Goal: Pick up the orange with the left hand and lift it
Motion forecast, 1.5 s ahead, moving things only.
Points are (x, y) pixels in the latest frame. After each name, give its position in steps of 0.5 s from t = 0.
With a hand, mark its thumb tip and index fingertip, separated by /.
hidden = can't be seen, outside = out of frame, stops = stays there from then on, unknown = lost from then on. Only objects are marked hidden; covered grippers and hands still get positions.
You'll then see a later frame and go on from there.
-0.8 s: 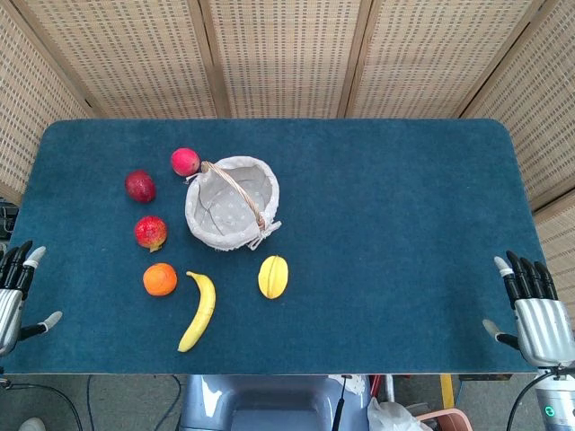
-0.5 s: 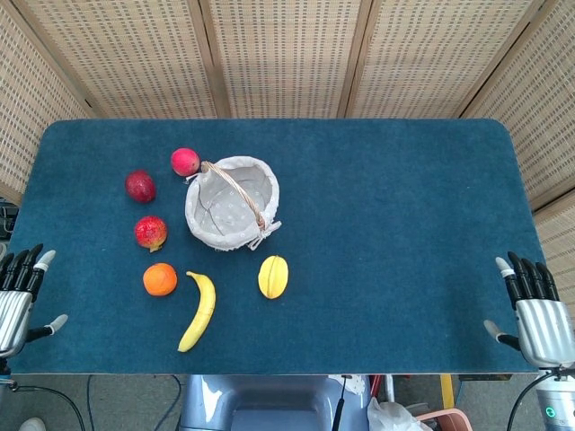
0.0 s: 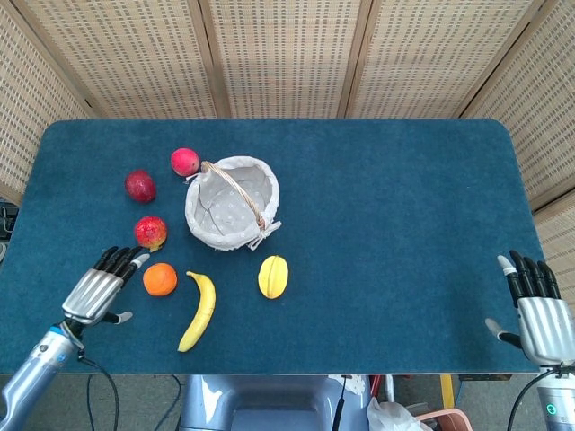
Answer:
orange: (160, 279) (159, 283) (172, 243) (182, 212)
left robot hand: (130, 314)/(147, 256) (165, 303)/(175, 272) (182, 263)/(186, 223) (195, 232)/(195, 184)
right robot hand: (488, 321)/(500, 257) (491, 318)/(503, 255) (497, 315)/(513, 253) (501, 313)/(521, 251)

